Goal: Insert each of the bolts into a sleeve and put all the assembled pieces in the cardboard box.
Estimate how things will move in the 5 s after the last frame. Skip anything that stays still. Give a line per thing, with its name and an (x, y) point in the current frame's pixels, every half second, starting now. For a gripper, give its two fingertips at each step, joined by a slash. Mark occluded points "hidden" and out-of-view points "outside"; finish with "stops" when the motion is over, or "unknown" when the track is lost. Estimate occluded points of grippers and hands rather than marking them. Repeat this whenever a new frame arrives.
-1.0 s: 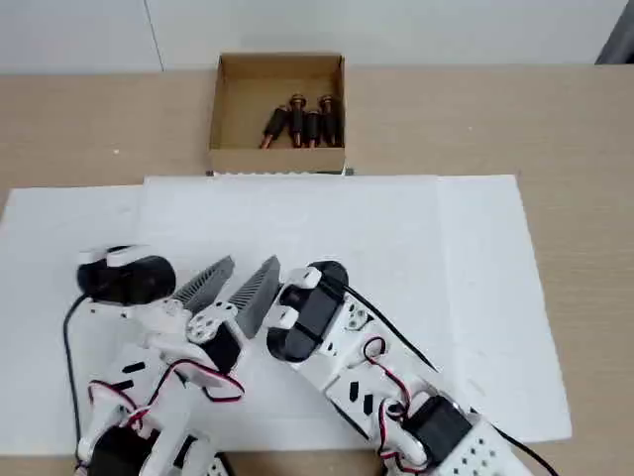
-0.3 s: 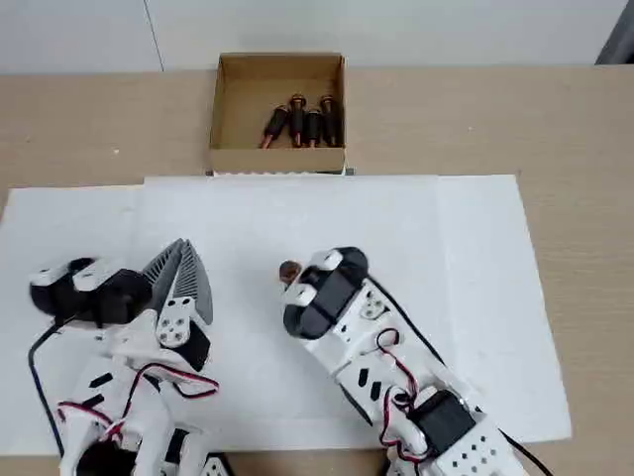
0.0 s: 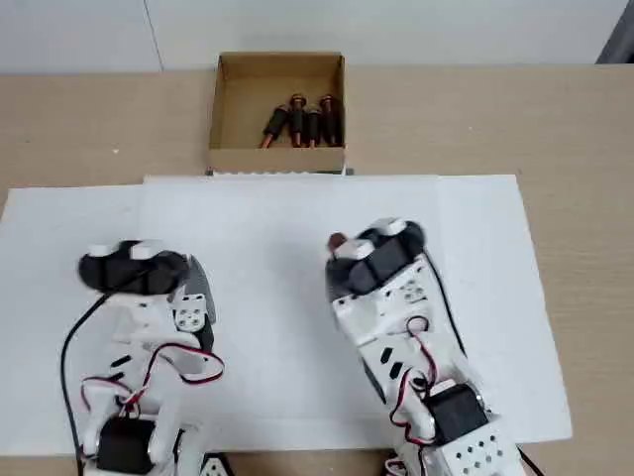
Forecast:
copper bolt in black sleeve: (345, 258) hidden hidden hidden hidden hidden (305, 114) stops
left gripper: (184, 255)/(191, 255) (195, 261)/(201, 261) (203, 267)/(209, 267) stops
right gripper: (336, 260)/(352, 251) (356, 198)/(373, 191) (326, 120)/(342, 114) (303, 110)/(318, 103) (295, 117)/(316, 106) (294, 109)/(317, 97) (309, 80)/(332, 68) (364, 59)/(387, 49) (424, 56)/(449, 49) (473, 153)/(496, 150) (452, 233)/(466, 231)

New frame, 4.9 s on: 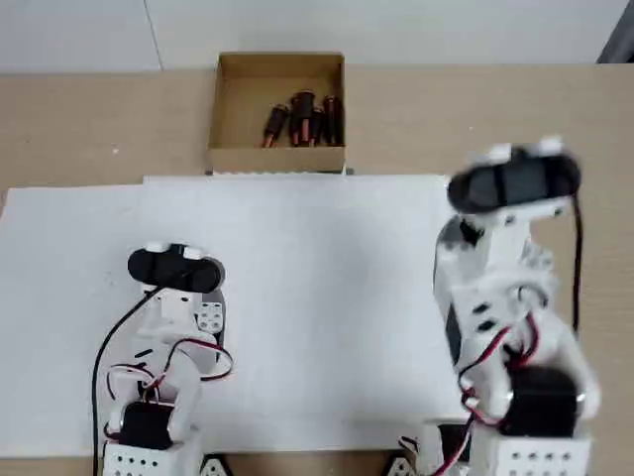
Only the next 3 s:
right gripper: (457, 222)/(473, 220) (432, 275)/(440, 273) (424, 297)/(430, 296) (422, 303)/(428, 302) stops

